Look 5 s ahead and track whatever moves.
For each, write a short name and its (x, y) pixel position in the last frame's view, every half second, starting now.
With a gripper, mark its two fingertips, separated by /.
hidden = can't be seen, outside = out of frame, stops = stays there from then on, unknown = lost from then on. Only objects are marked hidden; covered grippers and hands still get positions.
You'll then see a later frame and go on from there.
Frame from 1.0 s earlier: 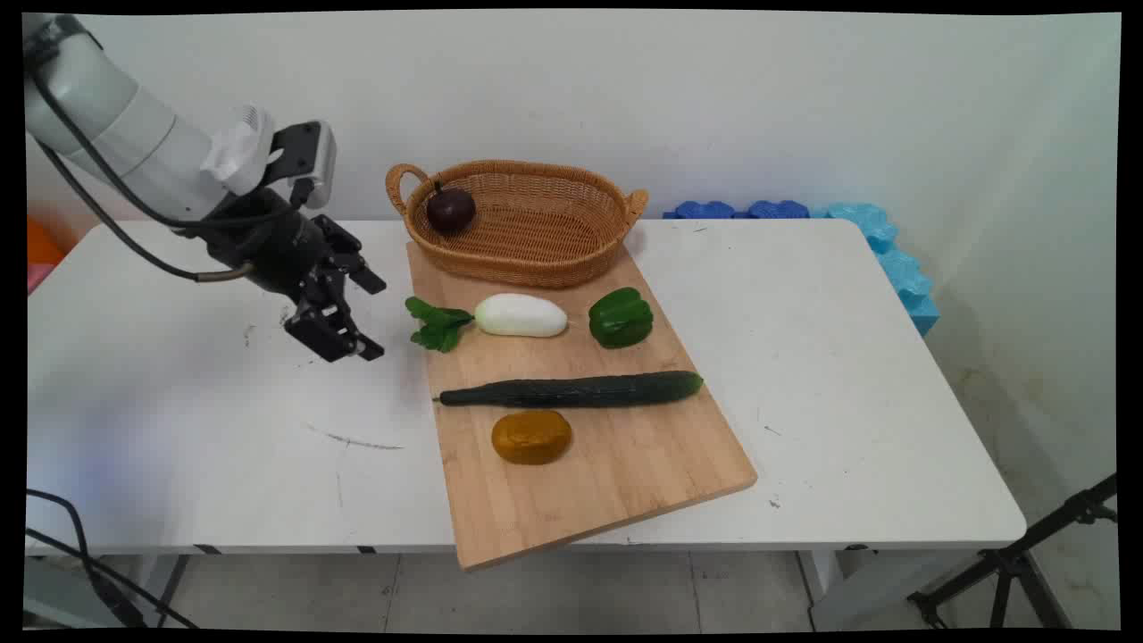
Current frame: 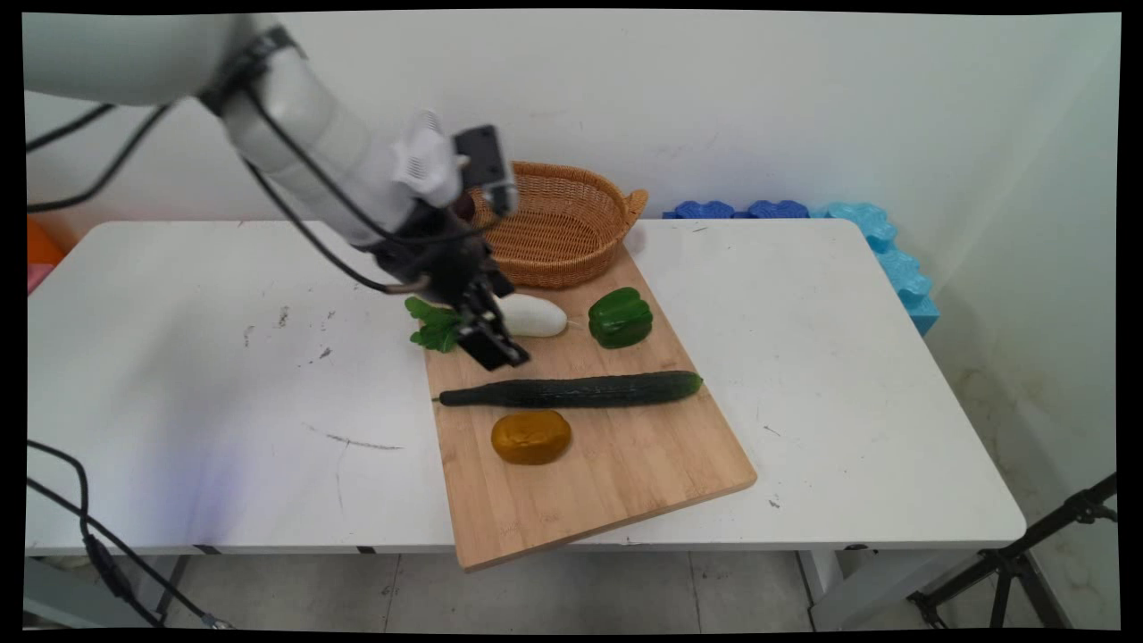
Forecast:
long green cucumber: (575, 391) (575, 391) (575, 391) (574, 392) (574, 393) (561, 375) (540, 318) (532, 213) (552, 135) (569, 125) (573, 152)
black robot gripper: (521, 359)/(509, 291) (566, 385)/(554, 327) (595, 402)/(583, 353) (600, 406)/(590, 364) (606, 410)/(596, 376) (589, 397)/(582, 365) (554, 341)/(550, 307) (543, 232)/(543, 198) (577, 145)/(567, 116) (599, 129)/(587, 103) (600, 153)/(588, 130)

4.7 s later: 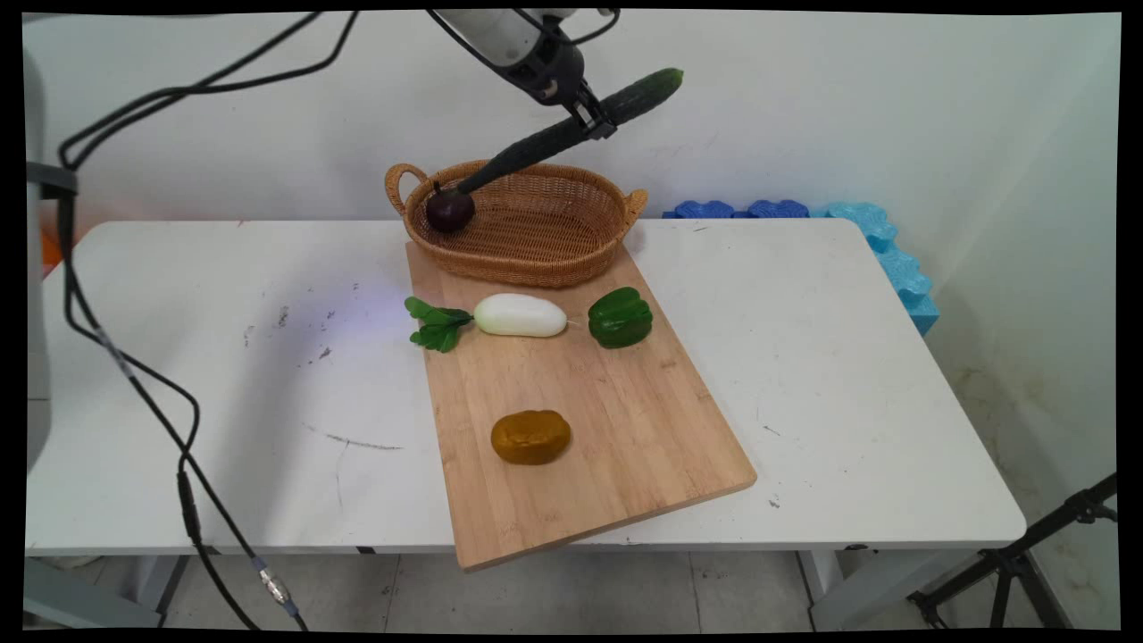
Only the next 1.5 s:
long green cucumber: (575, 130) (572, 163) (567, 191) (561, 216)
black robot gripper: (605, 132)/(593, 107) (597, 163)/(586, 141) (587, 193)/(577, 171) (577, 220)/(566, 198)

